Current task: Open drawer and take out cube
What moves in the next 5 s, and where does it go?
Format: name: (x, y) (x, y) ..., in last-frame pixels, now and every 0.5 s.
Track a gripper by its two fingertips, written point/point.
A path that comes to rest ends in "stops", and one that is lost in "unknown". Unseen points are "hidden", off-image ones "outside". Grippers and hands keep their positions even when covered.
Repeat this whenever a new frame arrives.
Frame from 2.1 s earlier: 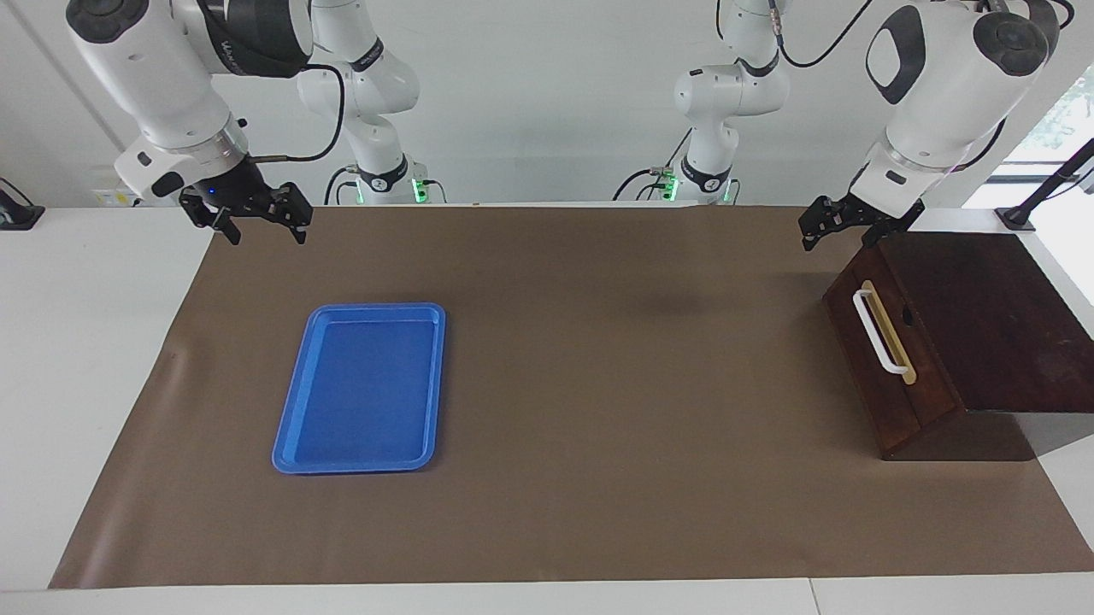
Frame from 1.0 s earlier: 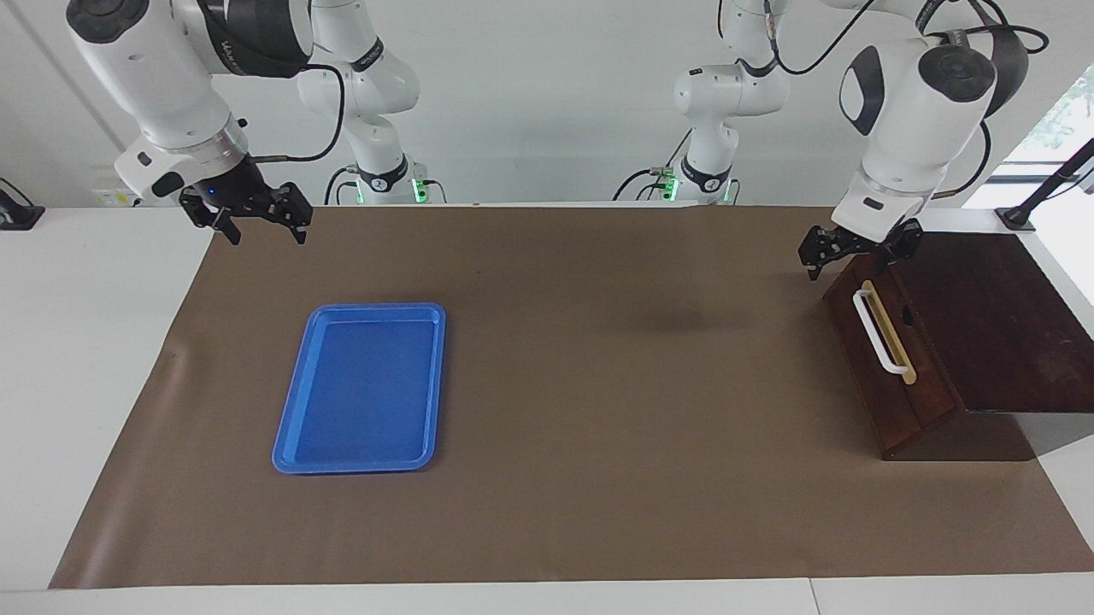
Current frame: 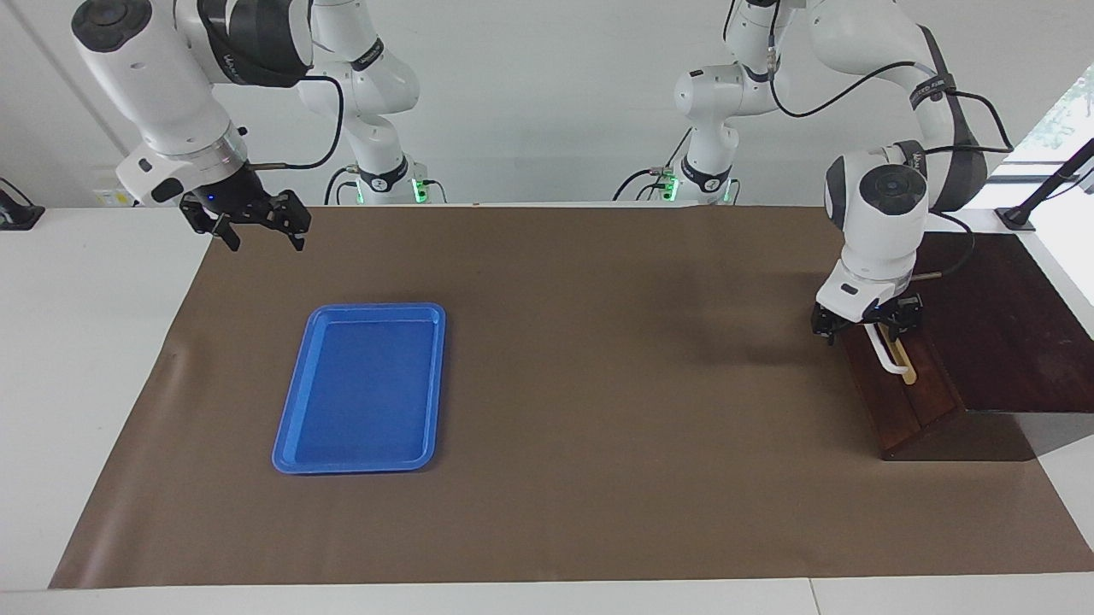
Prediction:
wooden drawer with white handle: (945, 338) (944, 338) (921, 338) (890, 338) (872, 338) stops
robot's left gripper: (837, 344)/(895, 340) (827, 351)/(882, 347) (804, 364)/(858, 358) (762, 365)/(815, 359) (746, 363)/(798, 358) (738, 362)/(790, 356) (752, 349)/(807, 341) (824, 314)/(872, 287) (886, 336)/(884, 291) (890, 342)/(865, 301) (877, 348)/(851, 308)
robot's right gripper: (238, 246)/(297, 246) (236, 246)/(295, 246) (235, 246)/(294, 247) (240, 247)/(294, 258) (300, 259)/(327, 289) (388, 278)/(402, 317) (450, 295)/(461, 337) (470, 286)/(480, 329) (508, 289)/(521, 332) (523, 299)/(536, 343) (522, 301)/(534, 345)

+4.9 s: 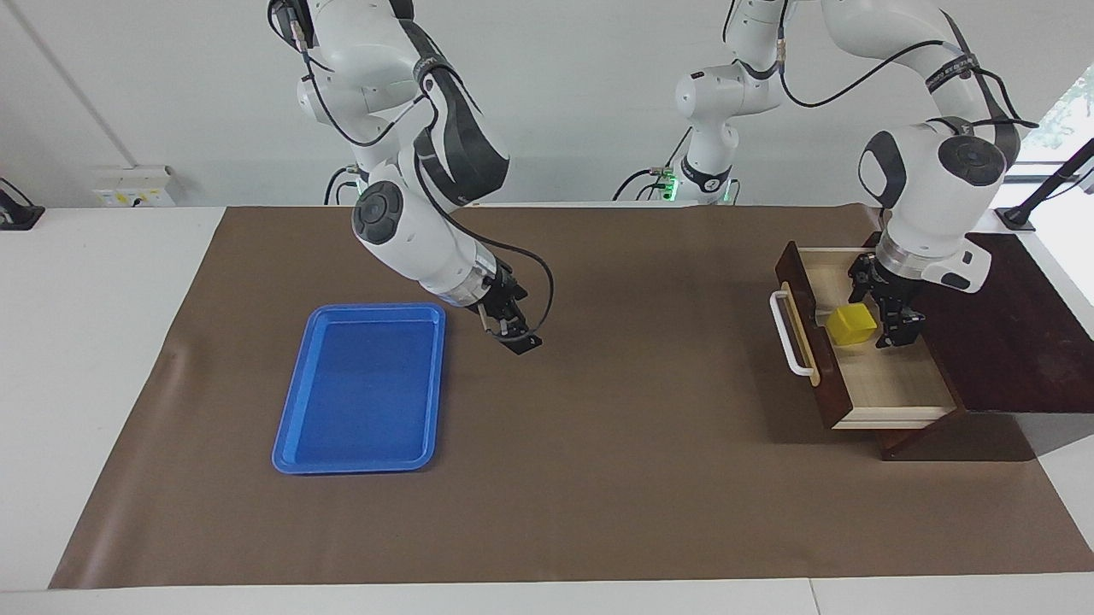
yellow cube: (851, 325) (851, 324) (847, 313) (743, 312) (665, 303) (639, 306) (624, 307) stops
robot's left gripper: (879, 347)/(853, 307) (871, 344)/(854, 320) (868, 330)/(852, 304) (759, 330)/(745, 303) (676, 320)/(664, 294) (650, 325)/(638, 300) stops
robot's right gripper: (522, 300)/(534, 344) (521, 301)/(534, 346) (520, 302)/(532, 346) (520, 302)/(532, 347) (519, 302)/(532, 347) (524, 299)/(537, 343) (551, 289)/(568, 331) (569, 300)/(586, 342) (581, 292)/(598, 334) (597, 286)/(612, 329) (606, 283)/(621, 327)

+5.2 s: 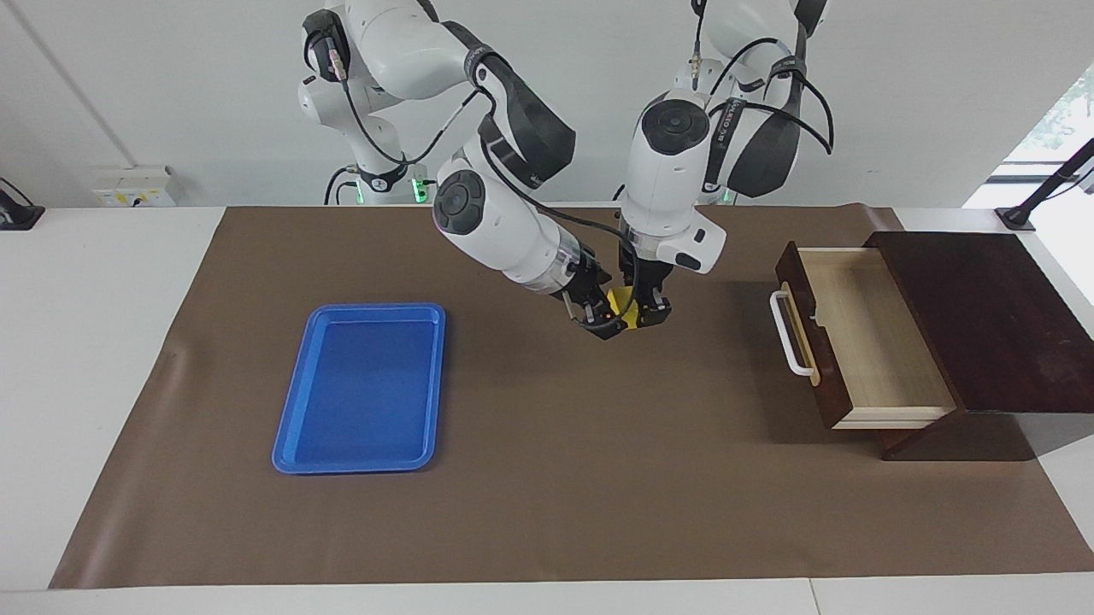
yellow cube: (624, 307) (624, 307) (624, 307) (625, 307) (628, 307) (629, 307) (629, 307) (629, 307) (621, 314) (487, 369) (403, 379)
robot's left gripper: (643, 324)/(632, 299) (643, 324)/(632, 299) (644, 324)/(632, 299) (644, 325)/(632, 298) (656, 330)/(634, 287) (694, 338)/(668, 295) (725, 338)/(698, 294) (764, 342)/(743, 297) (779, 344)/(763, 300) (802, 344)/(789, 301) (824, 343)/(811, 300)
robot's right gripper: (607, 283)/(621, 327) (609, 288)/(622, 328) (613, 295)/(623, 322) (613, 295)/(623, 322) (613, 295)/(623, 322) (613, 295)/(623, 322) (613, 295)/(623, 322) (613, 295)/(623, 322) (572, 324)/(578, 352) (425, 366)/(424, 397) (383, 365)/(381, 392)

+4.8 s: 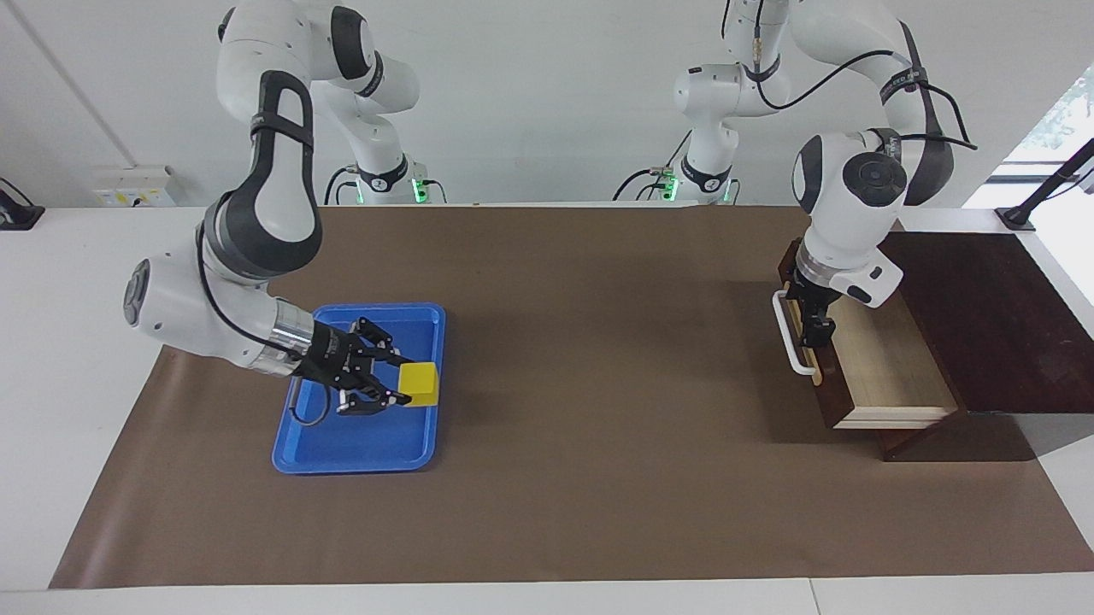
yellow cube: (417, 383) (383, 372) (372, 371) (363, 369) (361, 367) (361, 366) (361, 366) (362, 375) stops
wooden drawer with white handle: (865, 338) (913, 338) (930, 338) (944, 338) stops
robot's left gripper: (814, 343)/(802, 300) (866, 342)/(852, 299) (890, 338)/(877, 295) (894, 336)/(883, 293) (881, 301)/(893, 262) (825, 260)/(866, 239) (805, 244)/(856, 234) (812, 240)/(865, 232) (814, 246)/(869, 242) stops
robot's right gripper: (386, 371)/(383, 399) (375, 360)/(372, 386) (364, 357)/(360, 384) (359, 356)/(354, 382) (357, 354)/(352, 379) (357, 353)/(353, 378) (357, 347)/(353, 376) (354, 323)/(351, 361) (322, 262)/(333, 300) (287, 209)/(328, 230) (275, 208)/(328, 217)

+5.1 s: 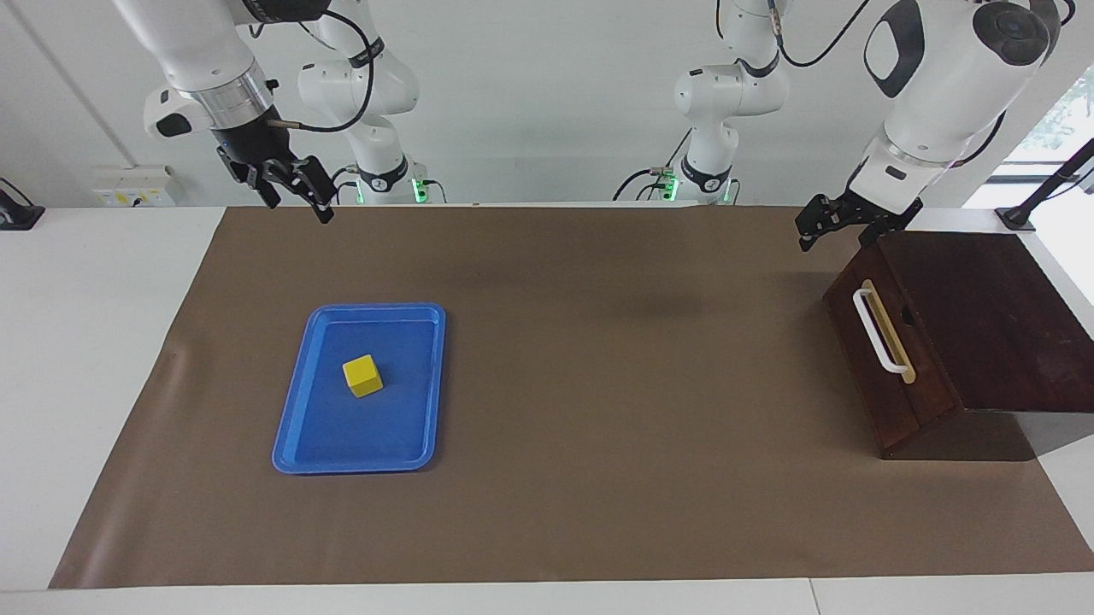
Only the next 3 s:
robot's right gripper: (270, 211)/(326, 216) (251, 223)/(310, 223) (240, 231)/(301, 233) (242, 238)/(302, 240) (249, 248)/(308, 249) stops

